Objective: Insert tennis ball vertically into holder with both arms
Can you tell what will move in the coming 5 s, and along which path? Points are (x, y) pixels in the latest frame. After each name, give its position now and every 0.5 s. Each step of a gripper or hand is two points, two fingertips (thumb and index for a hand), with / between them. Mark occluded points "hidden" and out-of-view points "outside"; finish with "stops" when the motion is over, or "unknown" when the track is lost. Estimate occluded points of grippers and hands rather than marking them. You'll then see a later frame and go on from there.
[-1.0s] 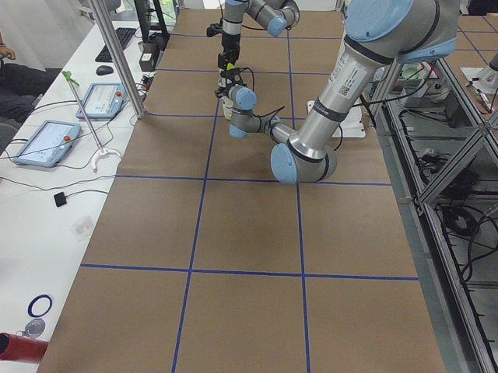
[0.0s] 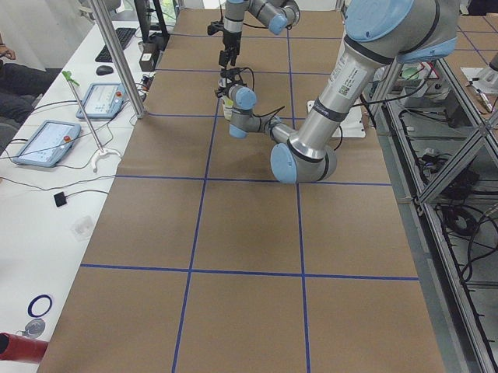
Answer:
robot's left gripper: (219, 89)/(233, 85) (219, 89)/(234, 85) (218, 88)/(235, 83) (218, 80)/(235, 75) (213, 68)/(230, 63) (193, 87)/(212, 81) (169, 133)/(189, 123) (160, 180)/(175, 161) (166, 224)/(181, 203) (177, 256)/(192, 234) (194, 277)/(204, 249)
robot's right gripper: (223, 74)/(232, 67) (219, 61)/(223, 53) (210, 39)/(211, 30) (207, 34)/(207, 24) (204, 32)/(204, 24) (212, 19)/(211, 12) (221, 14)/(221, 7) stops

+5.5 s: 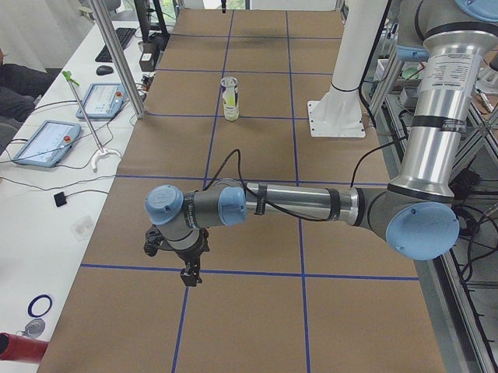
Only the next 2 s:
human hand on the left: outside (17, 53)/(16, 62) (21, 66)/(22, 75) (26, 81)/(28, 90) (31, 95)/(33, 105)
human hand on the right: outside (16, 52)/(19, 61) (27, 53)/(31, 60) (39, 54)/(43, 60) (51, 54)/(55, 59)
robot's left gripper: (199, 281)/(207, 252) (190, 278)/(200, 251) stops

